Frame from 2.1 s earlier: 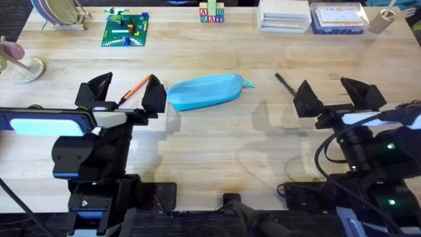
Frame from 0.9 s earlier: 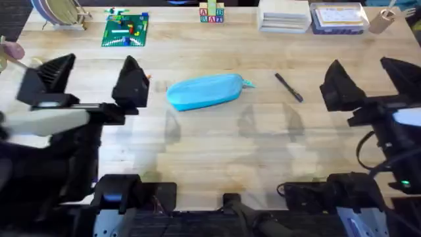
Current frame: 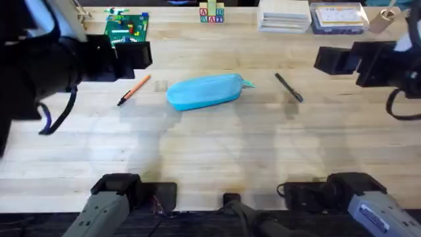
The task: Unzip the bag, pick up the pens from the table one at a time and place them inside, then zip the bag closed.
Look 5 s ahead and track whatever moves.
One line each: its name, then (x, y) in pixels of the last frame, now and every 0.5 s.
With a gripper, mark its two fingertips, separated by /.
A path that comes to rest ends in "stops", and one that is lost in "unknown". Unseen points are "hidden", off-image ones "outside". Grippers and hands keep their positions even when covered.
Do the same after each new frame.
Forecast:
robot's left gripper: (93, 51)/(137, 50) (108, 60)/(147, 60) (107, 57)/(147, 57) (121, 53)/(157, 62) (134, 46)/(161, 66) (142, 56)/(163, 74) (158, 62)/(168, 93) (166, 65)/(172, 95) (170, 69)/(175, 97) (170, 69)/(175, 96) (172, 75)/(176, 100)
robot's right gripper: (322, 53)/(363, 53) (312, 61)/(349, 62) stops

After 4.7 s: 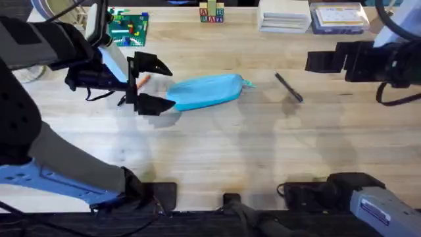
robot's left gripper: (172, 74)/(176, 99) (172, 75)/(176, 100) (174, 87)/(174, 87) stops
robot's right gripper: (312, 61)/(350, 61) (312, 61)/(350, 61) (312, 61)/(350, 61) (312, 61)/(350, 61) (301, 65)/(335, 58) (279, 82)/(300, 58) (272, 91)/(282, 64) (265, 87)/(272, 62) (252, 90)/(256, 67) (247, 92)/(250, 71) (245, 91)/(248, 70)

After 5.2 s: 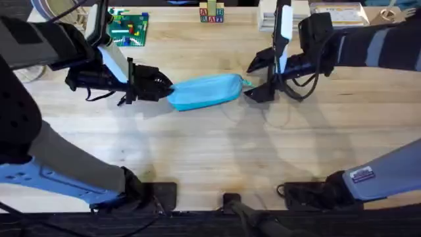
robot's right gripper: (244, 92)/(247, 72) (243, 93)/(245, 74) (242, 93)/(244, 76) (241, 93)/(243, 77) (242, 88)/(243, 82) (242, 85)/(242, 85) (242, 84)/(242, 84) (246, 71)/(246, 71) (240, 70)/(240, 70) (221, 77)/(221, 77) (207, 83)/(207, 83)

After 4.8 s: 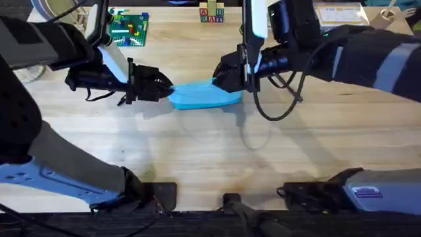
robot's left gripper: (174, 87)/(174, 87) (174, 87)/(174, 87) (174, 87)/(174, 87) (174, 87)/(174, 87) (174, 86)/(174, 86) (174, 86)/(174, 86) (174, 86)/(174, 86) (172, 74)/(176, 99) (172, 74)/(176, 99) (169, 69)/(174, 98) (156, 64)/(169, 95)
robot's right gripper: (211, 80)/(211, 80) (195, 82)/(195, 82) (181, 82)/(181, 82) (178, 84)/(178, 84) (174, 105)/(173, 71) (171, 98)/(173, 62) (188, 95)/(196, 59) (210, 97)/(221, 62) (217, 92)/(232, 56) (226, 95)/(244, 60) (237, 95)/(256, 61)

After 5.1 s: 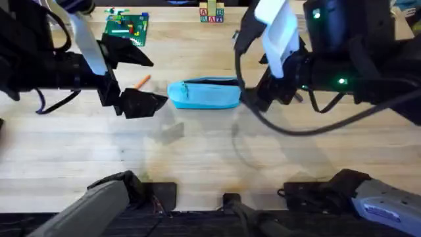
robot's left gripper: (153, 64)/(168, 94) (140, 66)/(167, 92) (140, 72)/(168, 97) stops
robot's right gripper: (243, 88)/(259, 61) (262, 67)/(262, 67) (248, 74)/(248, 74) (236, 83)/(236, 83) (232, 91)/(232, 91) (231, 103)/(232, 76) (237, 80)/(246, 47) (269, 73)/(296, 45) (286, 74)/(318, 56) (283, 78)/(311, 63) (276, 90)/(298, 76)

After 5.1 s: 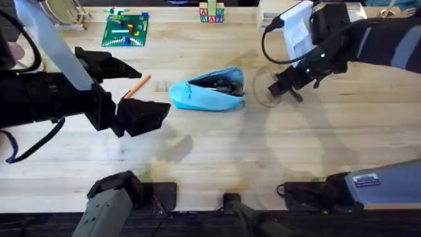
black pen: (289, 88) (287, 89) (286, 82) (272, 70) (228, 80) (214, 84) (212, 87) stops
robot's left gripper: (141, 75)/(169, 100) (141, 75)/(169, 100) (141, 75)/(169, 100) (141, 75)/(169, 100) (141, 75)/(169, 100) (141, 75)/(169, 100) (141, 75)/(169, 100) (141, 75)/(169, 100) (140, 77)/(168, 99) (112, 84)/(145, 90) (110, 80)/(138, 86)
robot's right gripper: (276, 89)/(296, 76) (283, 82)/(283, 82) (286, 71)/(286, 71) (267, 63)/(267, 63) (226, 84)/(226, 84) (216, 88)/(216, 88) (205, 86)/(205, 86) (208, 100)/(206, 69) (249, 93)/(269, 61) (268, 100)/(297, 71) (270, 99)/(299, 70)

